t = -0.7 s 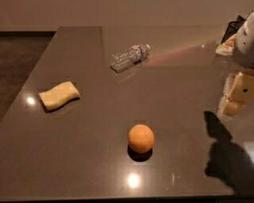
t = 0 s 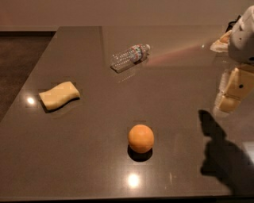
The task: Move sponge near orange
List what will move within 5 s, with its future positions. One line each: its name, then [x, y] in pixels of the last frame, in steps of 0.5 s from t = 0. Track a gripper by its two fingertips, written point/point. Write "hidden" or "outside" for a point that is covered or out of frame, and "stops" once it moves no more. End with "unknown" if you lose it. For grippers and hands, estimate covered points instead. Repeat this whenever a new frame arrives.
robot gripper: [219, 115]/[217, 99] [189, 110]/[186, 95] [158, 104]/[155, 90] [130, 100]/[127, 86] [110, 97]/[106, 83] [93, 97]/[88, 83] [79, 101]/[73, 86] [73, 106]/[64, 87] [71, 108]/[60, 88] [69, 110]/[57, 88] [67, 106]/[58, 90]

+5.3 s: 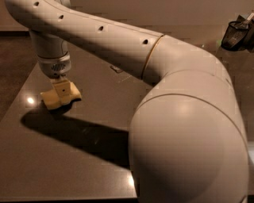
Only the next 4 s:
yellow sponge: [61, 96] [71, 92] [80, 88] [90, 86] [99, 87] [107, 88] [117, 89] [126, 91] [132, 94]
robot gripper: [65, 103]/[59, 92] [76, 99]/[69, 88] [86, 95]/[79, 84] [96, 92]/[89, 82] [106, 93]/[98, 82] [115, 94]/[106, 83] [125, 95]/[115, 85] [135, 97]/[124, 87] [141, 100]/[129, 90]

